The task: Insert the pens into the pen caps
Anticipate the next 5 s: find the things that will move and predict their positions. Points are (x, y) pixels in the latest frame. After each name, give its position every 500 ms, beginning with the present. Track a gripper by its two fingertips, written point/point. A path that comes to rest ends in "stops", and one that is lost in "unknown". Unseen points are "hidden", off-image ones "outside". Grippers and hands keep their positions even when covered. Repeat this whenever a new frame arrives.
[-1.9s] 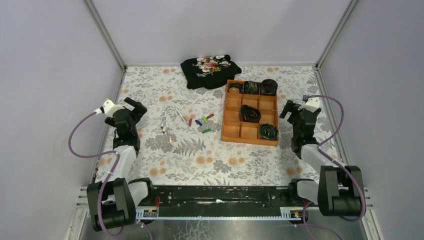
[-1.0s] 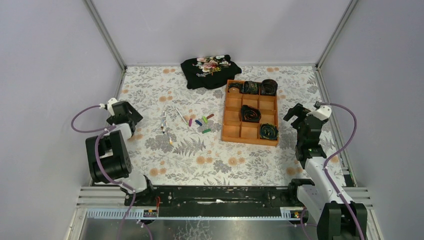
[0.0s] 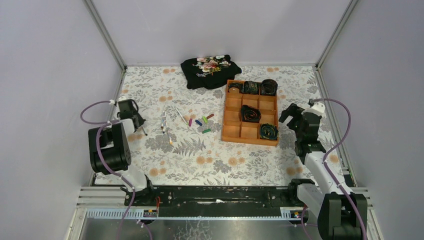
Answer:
white pen with dark end: (141, 127) (185, 129) (209, 143) (214, 148) (214, 148) (214, 148) (195, 132) (167, 111) (163, 111) (162, 111) (169, 116)
robot's left gripper: (139, 121)/(139, 120) (185, 111)/(185, 111) (218, 141)/(219, 142) (219, 142)/(219, 142) (217, 141)/(220, 143) (218, 145)/(219, 146) (204, 123)/(205, 124) (168, 109)/(169, 109) (164, 108)/(165, 108) (164, 108)/(165, 108) (168, 110)/(168, 110)
robot's right gripper: (283, 111)/(300, 118) (261, 113)/(274, 117) (224, 127)/(232, 128) (217, 133)/(220, 133) (218, 134)/(218, 134) (218, 133)/(218, 133) (213, 121)/(220, 121) (200, 133)/(204, 130) (195, 123)/(200, 120) (197, 123)/(201, 120) (201, 120)/(201, 120)

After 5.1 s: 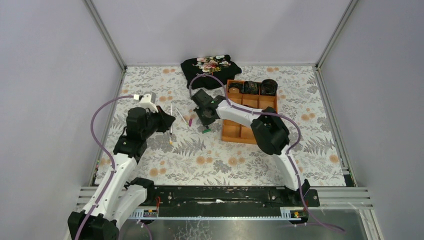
white pen with dark end: (172, 118) (187, 128) (192, 130) (193, 130) stops
blue pen cap: hidden (208, 107) (206, 105) (203, 104) (201, 106) (200, 107) (199, 111) (198, 117) (197, 116) (197, 116) (198, 119)
robot's left gripper: (174, 117)/(174, 117) (194, 127)/(195, 128) stops
robot's right gripper: (206, 123)/(206, 123) (210, 106)/(210, 106) (206, 104)/(206, 104) (204, 102)/(204, 102) (201, 104)/(201, 104) (201, 106)/(201, 106) (200, 110)/(200, 110) (199, 117)/(199, 117) (196, 118)/(206, 116) (192, 105)/(200, 103) (194, 113)/(194, 112)

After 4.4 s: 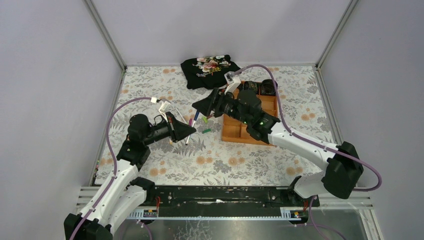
white pen with dark end: (191, 130) (193, 133) (194, 136) (196, 139) (204, 149) (212, 158) stops
blue pen cap: (197, 115) (198, 119) (199, 122) (201, 127) (211, 138) (220, 148) stops
white pen with orange end: (168, 133) (168, 133) (168, 133) (168, 133) (168, 133) (168, 133) (168, 133) (168, 133) (184, 134) (206, 135) (206, 137)
robot's left gripper: (196, 128)/(196, 129) (196, 128)/(196, 129) (198, 131)/(198, 131) (201, 134)/(202, 134) (209, 159)/(210, 159) (205, 151)/(216, 155) (166, 128)/(176, 125) (166, 134)/(170, 132) (174, 135)/(174, 134) (207, 137)/(207, 137) (214, 145)/(215, 145)
robot's right gripper: (193, 104)/(202, 103) (194, 112)/(194, 112) (196, 117)/(196, 117) (200, 123)/(203, 122) (224, 126)/(238, 124) (229, 133)/(243, 131) (229, 134)/(243, 132) (228, 134)/(242, 133) (228, 135)/(242, 134) (217, 132)/(230, 131) (212, 132)/(220, 132)

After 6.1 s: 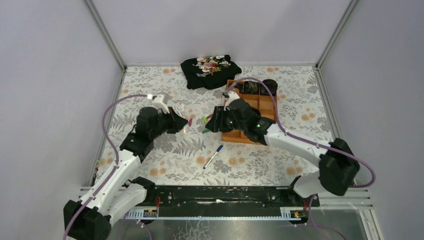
white pen with orange end: (184, 119) (166, 113) (165, 113) (165, 113) (170, 117) (179, 123) (200, 132) (201, 133) (201, 133) (201, 134) (198, 136)
magenta pen cap: (190, 122) (190, 122) (190, 122) (190, 122) (199, 128) (206, 129) (209, 115) (205, 110) (205, 112) (205, 114) (202, 119)
robot's left gripper: (188, 121)/(188, 121) (168, 114)/(169, 114) (168, 114)/(169, 114) (167, 114)/(168, 114) (168, 114)/(169, 114) (184, 122)/(184, 122) (204, 135)/(204, 135) (205, 136)/(205, 136) (204, 135)/(205, 136) (204, 136)/(204, 136) (202, 138)/(202, 138)
robot's right gripper: (206, 126)/(214, 125) (194, 122)/(200, 121) (187, 120)/(193, 120) (189, 121)/(194, 120) (194, 122)/(194, 122) (207, 126)/(207, 126) (210, 109)/(210, 109) (205, 107)/(205, 107) (205, 108)/(205, 108) (205, 111)/(205, 111) (203, 116)/(203, 116)

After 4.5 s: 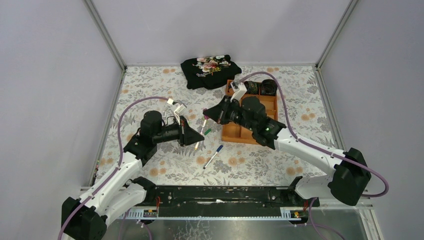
white pen with orange end: (201, 134) (198, 136) (196, 134) (195, 130) (195, 131) (196, 134) (197, 140) (200, 145) (203, 150) (203, 155) (209, 153)
magenta pen cap: (205, 114) (202, 119) (199, 118) (198, 114) (198, 115) (198, 119) (199, 126) (203, 131) (208, 136) (208, 142) (214, 142)
robot's left gripper: (204, 136)/(204, 136) (202, 137)/(202, 138) (200, 138)/(200, 138) (199, 131)/(200, 131) (200, 131)/(200, 132) (200, 134)/(200, 134) (201, 139)/(201, 140) (199, 140)/(199, 141) (206, 148)/(207, 148) (203, 157)/(203, 157) (201, 149)/(210, 151)
robot's right gripper: (205, 111)/(205, 111) (202, 117)/(202, 117) (199, 122)/(203, 121) (199, 113)/(209, 109) (195, 112)/(201, 109) (195, 117)/(196, 117) (194, 124)/(195, 123) (196, 125)/(196, 125) (223, 134)/(237, 130) (233, 147)/(247, 146) (232, 146)/(246, 145)

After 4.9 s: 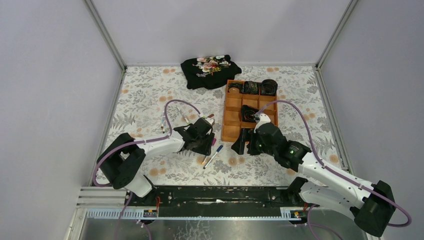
white pen with reddish end: (164, 121) (164, 121) (164, 121) (165, 122) (167, 122) (174, 122) (205, 133) (207, 134) (204, 129) (183, 113) (164, 106)
robot's left gripper: (203, 150)/(210, 152) (172, 117)/(179, 116) (159, 120)/(162, 119) (159, 121)/(161, 121) (159, 121)/(161, 121) (173, 115)/(174, 115) (203, 138)/(203, 138) (206, 139)/(206, 139) (204, 139)/(207, 141) (183, 120)/(184, 120) (162, 113)/(163, 113)
robot's right gripper: (232, 146)/(246, 145) (229, 143)/(244, 141) (228, 142)/(242, 140) (226, 143)/(240, 141) (226, 143)/(239, 141) (222, 138)/(236, 137) (209, 119)/(221, 118) (208, 122)/(213, 121) (206, 121)/(206, 121) (205, 119)/(212, 117) (203, 117)/(208, 115)

